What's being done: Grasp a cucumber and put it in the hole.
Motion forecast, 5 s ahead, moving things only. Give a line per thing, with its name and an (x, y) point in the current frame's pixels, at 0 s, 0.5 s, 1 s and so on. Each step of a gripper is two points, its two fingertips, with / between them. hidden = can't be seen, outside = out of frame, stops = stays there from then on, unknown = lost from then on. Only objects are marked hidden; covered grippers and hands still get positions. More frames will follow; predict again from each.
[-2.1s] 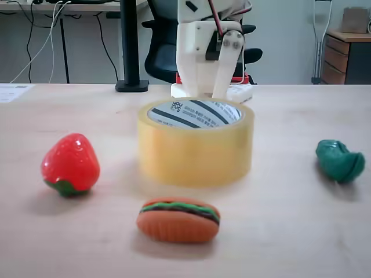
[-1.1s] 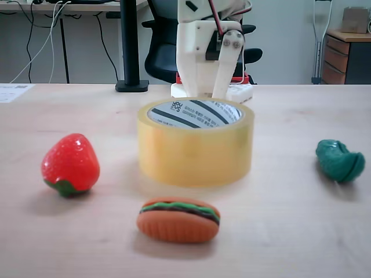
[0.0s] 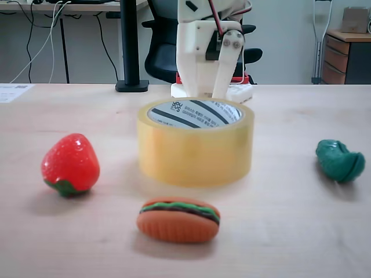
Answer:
white robot gripper: (203, 118)/(211, 118) (199, 94)/(206, 94) outside outside outside (307, 75)/(370, 63) (315, 114)/(370, 90) (313, 147)/(370, 124) (314, 171)/(370, 149) (316, 180)/(370, 162) (317, 182)/(370, 177)

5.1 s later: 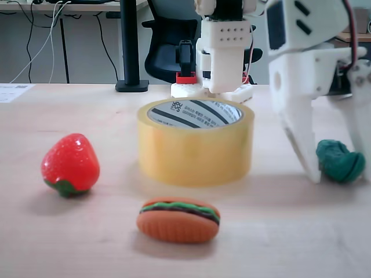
green toy cucumber: (340, 161) (333, 158) (328, 130) (316, 105) (279, 100) (264, 119) stops
white robot gripper: (317, 182)/(369, 180) (314, 177)/(351, 170) (312, 149)/(343, 146) (305, 120)/(329, 118) (273, 77)/(289, 75) (221, 28)/(233, 29) (213, 8)/(227, 7) (231, 29)/(252, 24) (249, 50)/(278, 41) (255, 70)/(275, 68) (257, 103)/(267, 93)

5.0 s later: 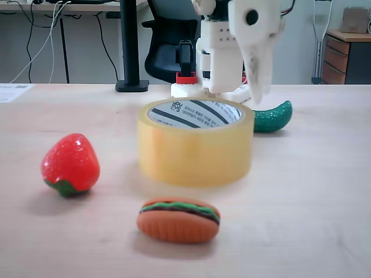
green toy cucumber: (264, 119) (264, 119) (264, 119) (264, 119) (269, 119) (277, 109) (284, 86) (291, 62) (286, 33) (237, 22) (209, 20)
white robot gripper: (257, 103)/(267, 93) (264, 103)/(273, 93) (264, 119)/(272, 107) (260, 128)/(268, 116) (258, 133)/(266, 122) (261, 125)/(270, 118) (269, 104)/(279, 99) (277, 82)/(287, 81) (268, 56)/(283, 57) (214, 53)/(240, 54) (188, 51)/(216, 53)

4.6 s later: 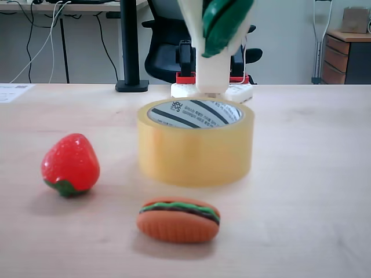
green toy cucumber: (226, 21) (205, 20) (206, 113) (206, 132) stops
white robot gripper: (202, 54)/(231, 54) (185, 50)/(213, 52) (169, 43)/(283, 22) outside outside (179, 35)/(201, 38) (184, 66)/(204, 68) (187, 95)/(205, 96) (187, 107)/(204, 108) (187, 115)/(203, 116) (187, 115)/(203, 116)

